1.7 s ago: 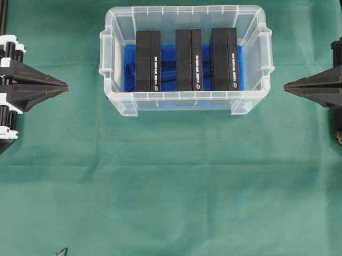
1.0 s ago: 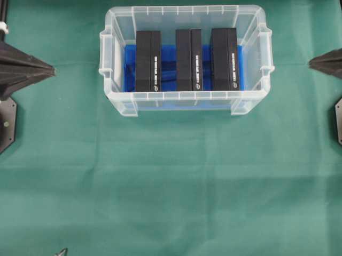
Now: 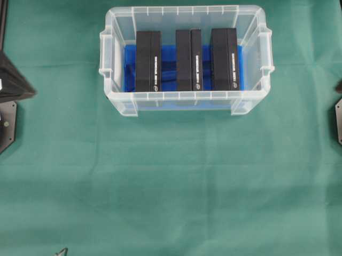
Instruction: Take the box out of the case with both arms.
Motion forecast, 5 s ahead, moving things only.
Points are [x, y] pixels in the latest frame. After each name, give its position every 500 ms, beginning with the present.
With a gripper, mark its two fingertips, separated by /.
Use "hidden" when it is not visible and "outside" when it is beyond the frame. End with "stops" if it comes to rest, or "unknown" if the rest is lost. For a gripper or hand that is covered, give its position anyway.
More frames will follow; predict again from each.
left gripper: [36, 92]/[35, 95] outside outside outside outside outside [33, 56]/[1, 56] [47, 51]/[12, 50] [86, 41]/[49, 39] [136, 38]/[99, 34] [162, 35]/[124, 32]
right gripper: [335, 87]/[335, 90] outside outside outside outside outside outside outside [288, 41]/[319, 38] [229, 37]/[264, 34] [212, 34]/[247, 30]

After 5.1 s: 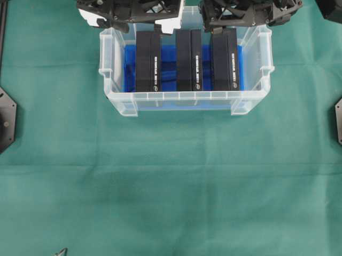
left gripper: [166, 35]/[127, 32] [168, 35]/[130, 32] [170, 35]/[131, 33] [170, 36]/[131, 34] [170, 37]/[131, 34] [170, 41]/[131, 39] [169, 51]/[131, 49] [168, 60]/[131, 58] [167, 65]/[132, 64] [166, 65]/[134, 64] [164, 66]/[136, 64]
right gripper: [211, 33]/[246, 30] [211, 33]/[246, 30] [211, 33]/[246, 30] [211, 33]/[246, 30] [211, 34]/[246, 31] [210, 38]/[245, 34] [208, 48]/[244, 45] [207, 59]/[242, 55] [205, 66]/[240, 62] [206, 65]/[238, 62] [207, 65]/[236, 61]

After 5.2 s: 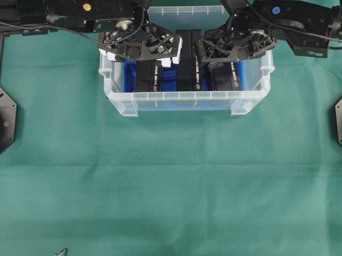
black camera box: [150, 67] [149, 67] [152, 60] [159, 46] [153, 31] [151, 24] [149, 24] [149, 25] [149, 25] [149, 27] [150, 50]
black camera box: [222, 65] [222, 65] [227, 58] [233, 39] [237, 9] [241, 2] [242, 4] [243, 4] [243, 5] [245, 6] [250, 28]
left gripper: [163, 66]/[137, 65] [162, 66]/[136, 65] [165, 56]/[138, 54] [173, 33]/[144, 31] [170, 12]/[136, 10] [169, 2]/[132, 0] [169, 3]/[131, 1] [168, 3]/[130, 1] [168, 3]/[130, 1] [168, 6]/[130, 3] [170, 34]/[131, 31]
right gripper: [208, 65]/[235, 61] [208, 65]/[236, 61] [212, 54]/[241, 50] [216, 29]/[248, 23] [218, 0]/[254, 0] outside outside outside outside outside outside

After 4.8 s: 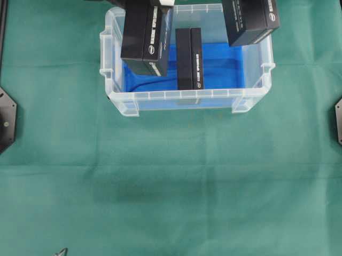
black camera box: [148, 30] [154, 82] [145, 150] [143, 159] [141, 167] [139, 174] [137, 174] [137, 176] [138, 182] [140, 188] [154, 185]
black camera box: [248, 7] [251, 63] [260, 124] [260, 135] [260, 146] [260, 154] [249, 163] [239, 172] [235, 174] [232, 175] [230, 173]
left gripper: [168, 11]/[129, 7] [173, 73]/[134, 70] [165, 150]/[125, 147] [163, 159]/[122, 156] [161, 168]/[120, 164] [159, 174]/[119, 171] [156, 176]/[120, 173] [153, 178]/[121, 176] [154, 182]/[124, 181] [154, 186]/[126, 185] [168, 184]/[130, 182]
right gripper: outside [230, 58]/[271, 50] [239, 133]/[281, 125] [239, 144]/[282, 137] [240, 155]/[283, 147] [240, 164]/[283, 156] [230, 172]/[269, 166] [222, 179]/[256, 174] [219, 180]/[252, 175] [216, 180]/[249, 175] [211, 179]/[250, 174]

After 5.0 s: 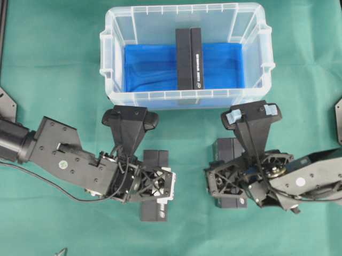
left gripper: [169, 184]/[130, 182] [168, 182]/[130, 180] [164, 171]/[123, 168] [159, 161]/[116, 158] [152, 158]/[110, 155] [145, 156]/[103, 152] [116, 152]/[75, 149] [81, 150]/[41, 146] [69, 138]/[29, 135] [69, 120]/[29, 116] [65, 95]/[26, 91]
right gripper: [211, 179]/[250, 174] [211, 178]/[250, 173] [218, 163]/[259, 158] [226, 152]/[268, 145] [235, 150]/[277, 143] [244, 148]/[286, 142] [275, 137]/[315, 131] [301, 127]/[338, 122] [309, 112]/[341, 107] [312, 90]/[341, 85] [317, 62]/[341, 58]

